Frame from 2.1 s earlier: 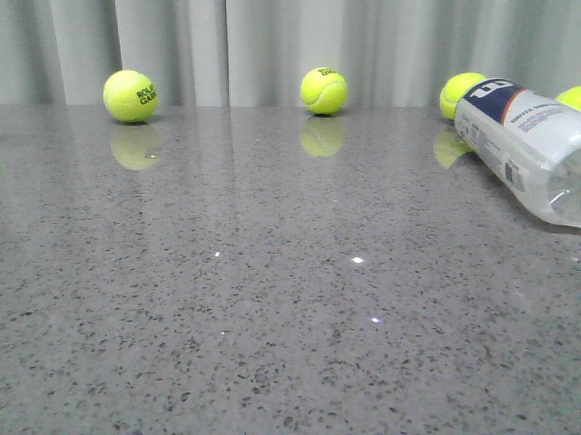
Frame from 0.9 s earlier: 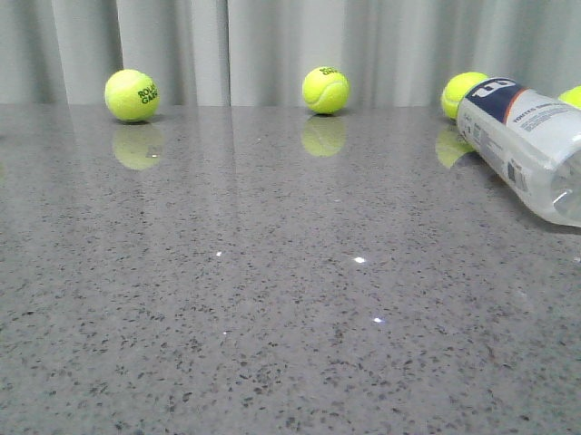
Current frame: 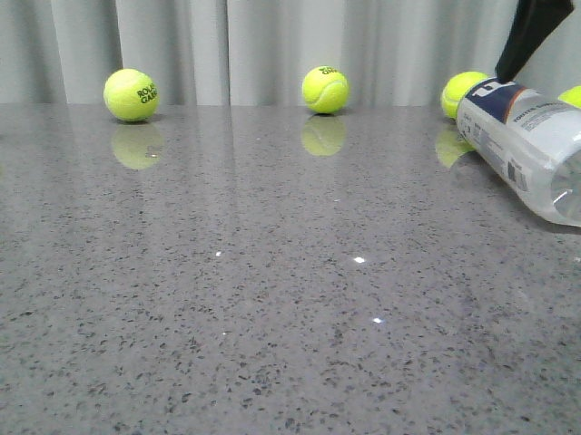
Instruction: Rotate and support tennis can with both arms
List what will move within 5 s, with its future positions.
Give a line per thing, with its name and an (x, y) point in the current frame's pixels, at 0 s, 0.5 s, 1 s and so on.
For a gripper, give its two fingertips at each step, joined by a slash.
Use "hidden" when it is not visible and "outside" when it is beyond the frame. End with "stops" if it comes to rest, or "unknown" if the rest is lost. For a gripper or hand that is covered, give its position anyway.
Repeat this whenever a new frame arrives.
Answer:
Wilson tennis ball can: (529, 148) (526, 146) (386, 87) (347, 151) (340, 150) (340, 152) (340, 153) (338, 151) (342, 156) (353, 130) (255, 14)
robot's left gripper: outside outside outside outside outside outside outside outside (162, 136)/(202, 68) (333, 108)/(335, 103) outside
robot's right gripper: (574, 114)/outside (522, 192)/outside (410, 164)/(423, 142) (390, 228)/(373, 185) (397, 107)/(400, 90) (477, 19)/(477, 19) outside outside outside outside outside

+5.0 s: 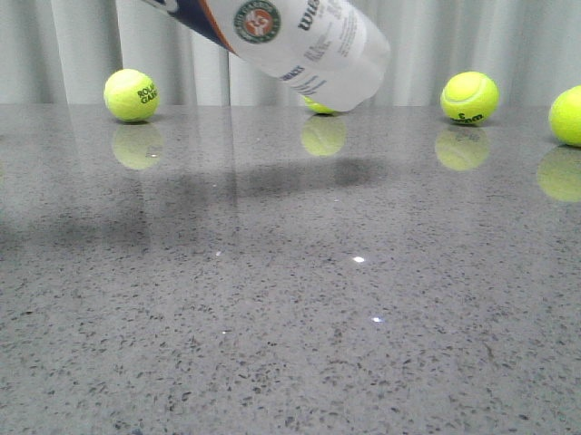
Wilson tennis ball can: (255, 14) (200, 54) (221, 54) (243, 49) (260, 48) stops

